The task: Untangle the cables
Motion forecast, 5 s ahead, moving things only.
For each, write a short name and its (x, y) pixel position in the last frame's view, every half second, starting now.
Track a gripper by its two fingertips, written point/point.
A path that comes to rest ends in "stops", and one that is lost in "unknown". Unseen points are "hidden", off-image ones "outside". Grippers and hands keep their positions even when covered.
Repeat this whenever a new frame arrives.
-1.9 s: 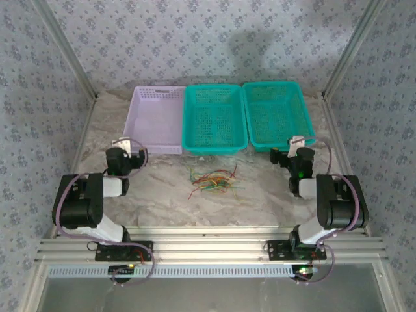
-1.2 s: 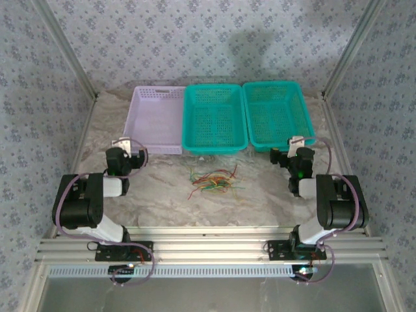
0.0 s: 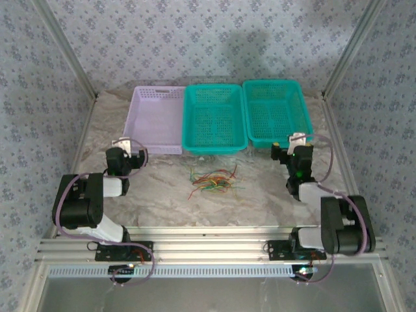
robot's left gripper: (120, 151)/(142, 149) (120, 151)/(142, 149) (122, 143)/(145, 142) (109, 143)/(130, 130) (118, 154)/(139, 141) (124, 153)/(147, 143) (140, 152)/(163, 145) (153, 159)/(176, 156) (160, 166)/(183, 165) stops
robot's right gripper: (278, 144)/(301, 144) (288, 127)/(311, 135) (290, 130)/(308, 142) (280, 134)/(300, 144) (270, 147)/(291, 155) (265, 162)/(286, 169) (252, 172)/(270, 177) (232, 179)/(249, 181) (217, 179)/(228, 177) (215, 179)/(224, 177) (213, 175)/(223, 172)

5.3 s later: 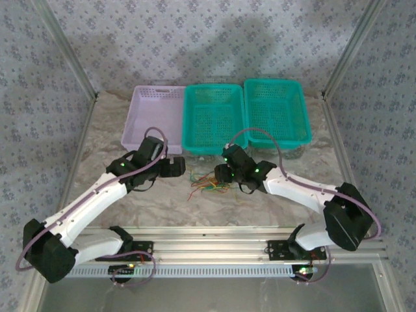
red cable: (216, 177) (216, 177) (216, 177) (216, 175) (216, 171) (216, 168) (216, 168) (216, 168) (214, 168) (216, 167) (226, 161)
green cable: (209, 183) (209, 183) (209, 183) (209, 182) (209, 179) (209, 178) (209, 178) (209, 178) (208, 178) (209, 176) (217, 167)
tangled bundle of coloured cables: (214, 183) (214, 183) (214, 183) (215, 181) (216, 178) (216, 176) (216, 176) (216, 176) (214, 176) (215, 174) (222, 165)
robot's left gripper: (157, 166)/(180, 164) (160, 169)/(183, 168) (162, 170)/(185, 170) (173, 175)/(195, 177) (180, 179)/(202, 182) (181, 181)/(203, 182) (181, 176)/(200, 172) (188, 179)/(201, 175) (194, 177)/(202, 174) (198, 176)/(198, 176) (189, 179)/(189, 179)
robot's right gripper: (219, 172)/(230, 170) (217, 175)/(227, 174) (218, 176)/(222, 175) (219, 171)/(219, 171) (219, 164)/(219, 164) (219, 162)/(219, 162) (217, 163)/(218, 162) (216, 163)/(216, 163) (214, 163)/(214, 163) (216, 162)/(217, 162) (231, 153)/(231, 152)

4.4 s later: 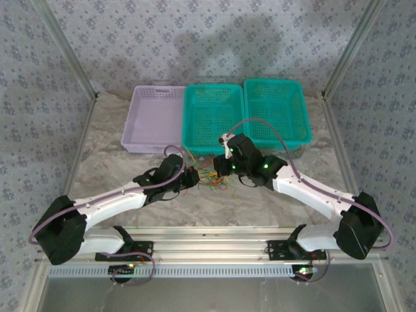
red cable: (208, 178) (205, 180) (198, 175) (183, 159) (169, 144) (147, 125) (155, 127) (164, 133) stops
red cable: (214, 168) (224, 162) (231, 159) (234, 161) (237, 163) (234, 165) (225, 166) (221, 165) (219, 164) (219, 159) (221, 156)
green cable: (208, 177) (215, 169) (221, 165) (225, 168) (228, 171) (224, 172) (214, 174) (209, 176) (206, 177) (204, 172) (207, 171)
tangled bundle of coloured cables: (214, 175) (220, 167) (226, 162) (229, 165) (232, 168) (229, 169) (220, 171) (216, 173) (214, 173) (213, 167) (214, 166)
robot's left gripper: (198, 176)/(198, 176) (191, 178)/(191, 178) (180, 177)/(180, 177) (168, 172)/(168, 172) (158, 151)/(158, 151) (134, 121)/(134, 121) (147, 121)/(147, 121) (153, 125)/(161, 122) (152, 116)/(169, 111) (172, 151)/(189, 150) (182, 167)/(196, 166)
robot's right gripper: (215, 162)/(215, 162) (228, 155)/(228, 155) (237, 149)/(238, 149) (245, 152)/(245, 152) (243, 158)/(244, 158) (238, 158)/(239, 158) (231, 160)/(231, 160) (228, 162)/(229, 162) (228, 161)/(228, 161) (229, 153)/(229, 153) (230, 151)/(230, 151)

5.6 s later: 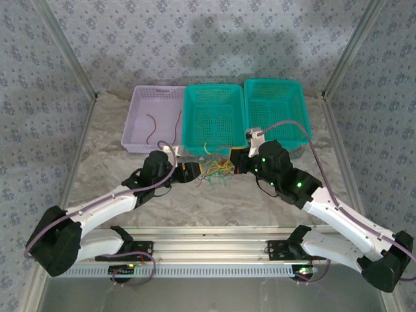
red cable: (221, 156) (221, 155) (223, 153) (229, 149) (240, 143) (251, 139) (262, 135) (265, 128) (254, 118) (209, 108) (176, 108)
green cable: (209, 172) (208, 172) (208, 174) (206, 177) (201, 182) (196, 182) (193, 182) stops
tangled bundle of coloured cables: (216, 167) (216, 166) (217, 166) (217, 167) (214, 169) (210, 170) (209, 171) (208, 172) stops
robot's left gripper: (193, 168)/(201, 167) (196, 172)/(202, 171) (201, 171)/(201, 171) (195, 176)/(195, 176) (187, 181)/(187, 181) (178, 183)/(178, 183) (173, 182)/(173, 182) (170, 183)/(170, 183) (169, 183)/(169, 183) (172, 180)/(172, 180) (174, 179)/(174, 179)
robot's right gripper: (231, 150)/(231, 150) (231, 150)/(232, 149) (230, 149)/(230, 149) (249, 138)/(249, 138) (268, 133)/(268, 133) (284, 131)/(284, 131) (299, 127)/(300, 127) (308, 123)/(309, 124) (287, 110)/(287, 110) (215, 87)/(215, 87) (177, 76)/(177, 76)

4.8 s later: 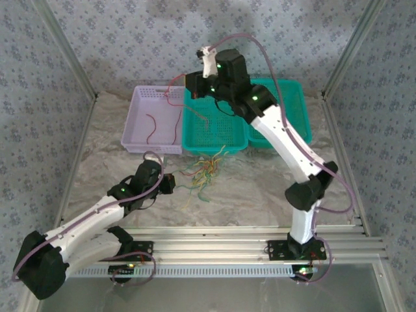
red cable: (183, 101) (166, 118) (160, 127) stops
green cable: (192, 180) (192, 180) (192, 180) (192, 180) (192, 180) (191, 178) (191, 176) (192, 175) (192, 175) (192, 173) (184, 163)
tangled bundle of coloured cables: (206, 173) (206, 173) (206, 173) (206, 173) (206, 173) (206, 173) (205, 173) (205, 173) (205, 174) (208, 174) (217, 175)
robot's left gripper: (173, 179)/(173, 179) (174, 178)/(174, 178) (174, 179)/(174, 179) (174, 179)/(174, 179) (174, 179)/(174, 179) (174, 174)/(174, 174) (176, 172)/(176, 172) (177, 172)/(177, 172) (178, 172)/(178, 172) (179, 171)/(179, 171) (174, 165)/(174, 165)
robot's right gripper: (186, 78)/(187, 78) (170, 88)/(170, 88) (170, 112)/(171, 112) (167, 115)/(174, 113) (163, 110)/(178, 105) (199, 121)/(219, 113) (204, 169)/(223, 162) (207, 171)/(221, 168) (209, 170)/(216, 169) (212, 168)/(213, 168) (223, 169)/(223, 169)

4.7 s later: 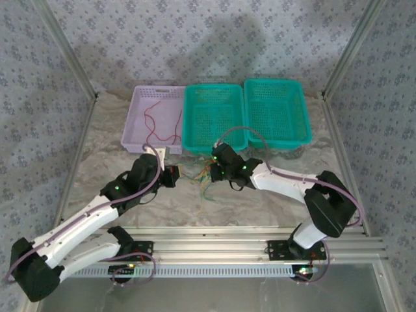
green cable: (192, 172) (178, 156) (165, 140) (167, 140) (185, 140) (207, 125) (219, 129) (220, 132) stops
tangled bundle of coloured cables: (209, 174) (223, 175) (237, 175) (239, 174) (240, 173) (242, 171) stops
robot's left gripper: (177, 168)/(177, 168) (171, 163)/(171, 163) (158, 149)/(158, 149) (158, 146)/(158, 146) (173, 136)/(173, 136) (197, 116)/(197, 116) (209, 123)/(209, 123) (209, 125)/(213, 125) (203, 126)/(218, 126) (200, 122)/(220, 123) (197, 113)/(219, 113)
robot's right gripper: (215, 169)/(216, 169) (226, 168)/(227, 168) (249, 173)/(249, 173) (251, 172)/(252, 172) (251, 171)/(252, 171) stops

